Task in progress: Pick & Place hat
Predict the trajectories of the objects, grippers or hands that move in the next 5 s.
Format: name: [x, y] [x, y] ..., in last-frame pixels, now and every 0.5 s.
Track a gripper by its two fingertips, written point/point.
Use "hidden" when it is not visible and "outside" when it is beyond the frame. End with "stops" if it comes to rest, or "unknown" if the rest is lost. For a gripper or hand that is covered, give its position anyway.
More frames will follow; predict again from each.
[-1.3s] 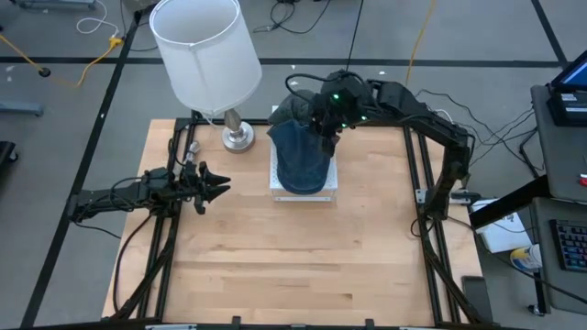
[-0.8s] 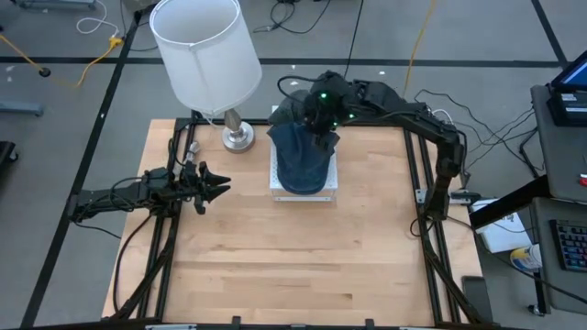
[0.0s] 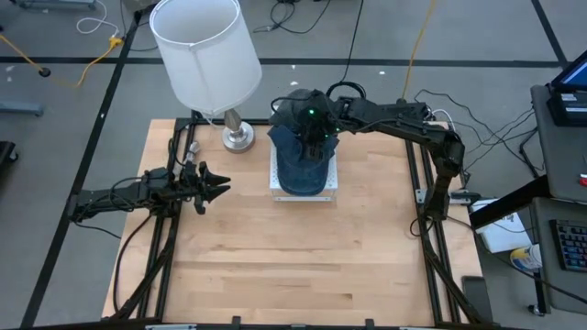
robot's right gripper: [302, 138]/[303, 136] [301, 135]/[302, 132] [302, 134]/[303, 127] [298, 132]/[301, 117] [308, 129]/[312, 115] [309, 154]/[312, 143] [305, 152]/[307, 141] [314, 133]/[318, 121] [345, 126]/[352, 115] [370, 138]/[378, 129] [377, 143]/[385, 136]

